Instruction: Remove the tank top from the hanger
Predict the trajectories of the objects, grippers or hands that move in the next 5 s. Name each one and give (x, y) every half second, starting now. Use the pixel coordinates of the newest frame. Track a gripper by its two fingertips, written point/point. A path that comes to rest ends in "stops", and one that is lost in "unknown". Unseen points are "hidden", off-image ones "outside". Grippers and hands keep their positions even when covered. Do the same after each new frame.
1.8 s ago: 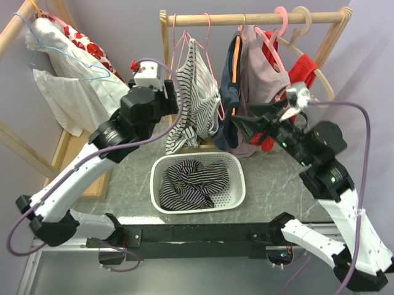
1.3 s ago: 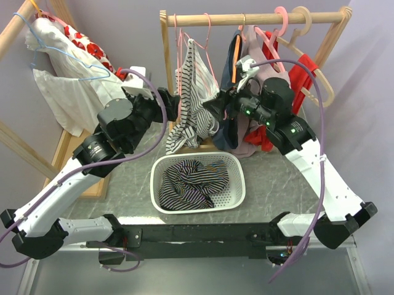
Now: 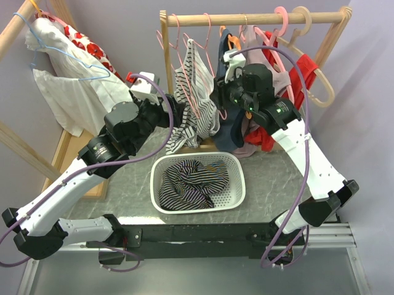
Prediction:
white striped tank top: (194, 102) (191, 106) (196, 100) (204, 111) (211, 122) (211, 143) (213, 153) (214, 155) (213, 158) stops
pink wire hanger: (206, 69) (201, 71) (214, 60) (224, 78) (235, 96) (227, 120) (224, 131) (226, 133) (228, 138) (231, 145) (233, 153)
robot's left gripper: (163, 98)/(185, 102) (164, 99)/(185, 103) (162, 99)/(183, 103) (161, 98)/(183, 103) (159, 99)/(184, 105) (160, 101)/(185, 107) (172, 114)/(195, 120) (180, 121)/(200, 127) (189, 122)/(189, 122) (174, 117)/(174, 117) (172, 120)/(172, 120)
robot's right gripper: (209, 96)/(218, 92) (214, 95)/(214, 95) (226, 88)/(226, 88) (240, 98)/(240, 97) (257, 132)/(257, 132) (244, 149)/(244, 148) (244, 158)/(244, 158) (246, 160)/(247, 160) (247, 161)/(247, 161) (248, 176)/(248, 176) (256, 179)/(257, 179)

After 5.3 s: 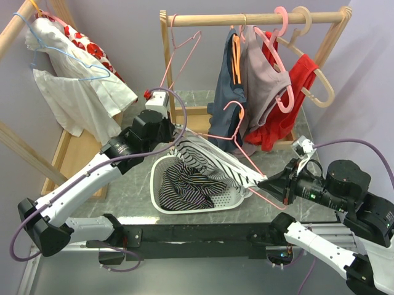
pink wire hanger: (235, 155) (235, 156) (234, 145) (229, 128) (225, 127) (223, 131) (223, 127) (223, 122) (223, 122) (225, 121) (226, 124)
robot's left gripper: (172, 125)/(172, 125) (178, 126)/(178, 126) (181, 135)/(181, 135) (178, 163)/(185, 166) (172, 137)/(191, 143) (185, 121)/(206, 129) (171, 113)/(194, 124) (179, 126)/(201, 128) (195, 127)/(213, 127) (204, 122)/(208, 121) (209, 119)/(209, 119)
robot's right gripper: (257, 182)/(257, 181) (256, 187)/(256, 186) (260, 175)/(260, 174) (247, 158)/(247, 158) (240, 156)/(240, 156) (238, 158)/(238, 157) (238, 158)/(238, 158) (243, 151)/(243, 151) (243, 153)/(243, 153) (242, 154)/(242, 154) (238, 159)/(239, 158)

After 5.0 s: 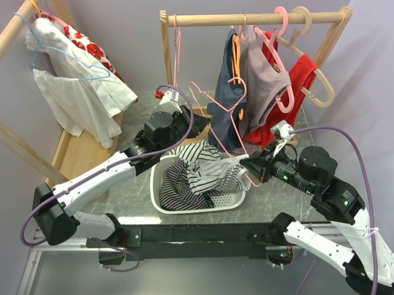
white striped tank top: (211, 168) (211, 177) (213, 181) stops
pink wire hanger: (226, 124) (223, 141) (219, 138) (216, 138) (214, 140) (213, 140) (213, 140) (216, 140) (218, 141) (220, 137) (223, 123)
robot's left gripper: (209, 119)/(209, 119) (201, 125)/(202, 125) (198, 124)/(198, 124) (193, 127)/(193, 127) (192, 128)/(192, 128) (192, 129)/(192, 129) (191, 128)/(191, 128) (195, 131)/(195, 131) (202, 132)/(202, 132) (189, 129)/(205, 129) (180, 132)/(197, 135)
robot's right gripper: (238, 159)/(239, 158) (239, 161)/(244, 157) (236, 161)/(245, 156) (230, 150)/(243, 146) (228, 142)/(240, 139) (223, 147)/(231, 144) (223, 148)/(224, 147) (225, 152)/(225, 152) (221, 157)/(221, 157) (226, 145)/(226, 145) (228, 129)/(228, 129)

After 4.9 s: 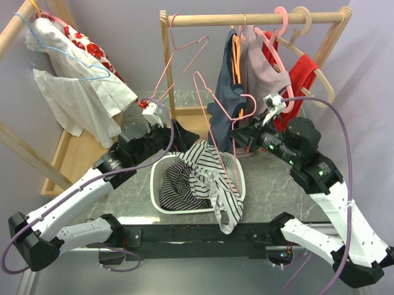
white striped tank top: (213, 181) (213, 181) (213, 181) (214, 181) (208, 175) (194, 163) (200, 183) (205, 186) (206, 183) (205, 185) (205, 187)
pink wire hanger: (223, 125) (216, 112) (212, 100) (214, 93) (217, 92) (219, 94) (221, 96) stops
dark striped garment: (191, 185) (191, 185) (191, 185) (191, 185) (185, 184) (172, 182) (173, 189) (176, 190) stops
robot's left gripper: (181, 132)/(198, 135) (184, 137)/(200, 143) (192, 159)/(208, 167) (197, 170)/(213, 174) (198, 167)/(198, 167) (182, 142)/(182, 142) (198, 174)/(198, 175) (213, 182)/(218, 186) (185, 145)/(202, 151) (192, 156)/(207, 160) (193, 179)/(204, 183)
robot's right gripper: (229, 131)/(229, 131) (219, 115)/(219, 115) (214, 101)/(214, 101) (216, 97)/(216, 97) (223, 95)/(223, 95) (223, 98)/(223, 98) (225, 101)/(225, 101) (228, 100)/(228, 100) (226, 101)/(226, 101) stops

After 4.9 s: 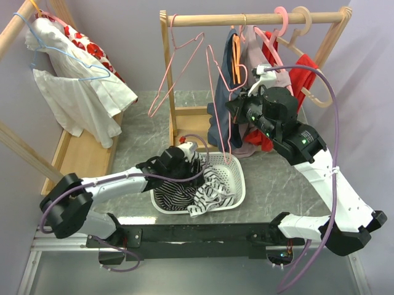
pink wire hanger: (223, 98) (216, 88) (208, 79) (206, 77) (206, 86) (207, 91) (208, 89) (210, 86) (214, 83) (221, 79) (215, 76)
robot's left gripper: (193, 178)/(204, 181) (191, 176)/(205, 180) (179, 166)/(196, 170) (183, 159)/(200, 164) (189, 149)/(206, 155) (205, 135)/(222, 143) (214, 129)/(227, 135) (219, 133)/(226, 136) (224, 137)/(224, 137) (222, 136)/(222, 136) (216, 134)/(216, 134)
robot's right gripper: (227, 103)/(227, 103) (221, 105)/(221, 105) (212, 91)/(212, 91) (207, 76)/(207, 76) (206, 86)/(206, 86) (208, 87)/(208, 87) (207, 90)/(207, 90) (208, 90)/(208, 90) (213, 90)/(213, 90) (211, 91)/(215, 90) (212, 94)/(224, 91)

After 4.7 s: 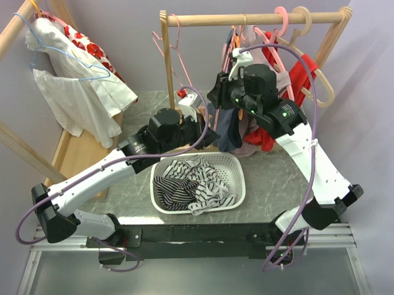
pink wire hanger: (224, 77) (207, 75) (200, 71) (211, 80) (218, 81) (214, 69) (213, 70) (210, 69) (210, 66) (197, 60) (186, 57)
robot's left gripper: (219, 135)/(219, 135) (210, 128)/(210, 128) (207, 119)/(207, 119) (213, 119)/(213, 119) (222, 128)/(222, 128) (228, 113)/(228, 113) (228, 112)/(228, 112) (226, 113)/(226, 113) (226, 109)/(226, 109) (217, 99)/(217, 99) (213, 100)/(213, 100)
robot's right gripper: (208, 94)/(217, 93) (222, 91)/(234, 86) (228, 109)/(240, 104) (229, 111)/(241, 107) (237, 106)/(249, 103) (239, 109)/(251, 106) stops

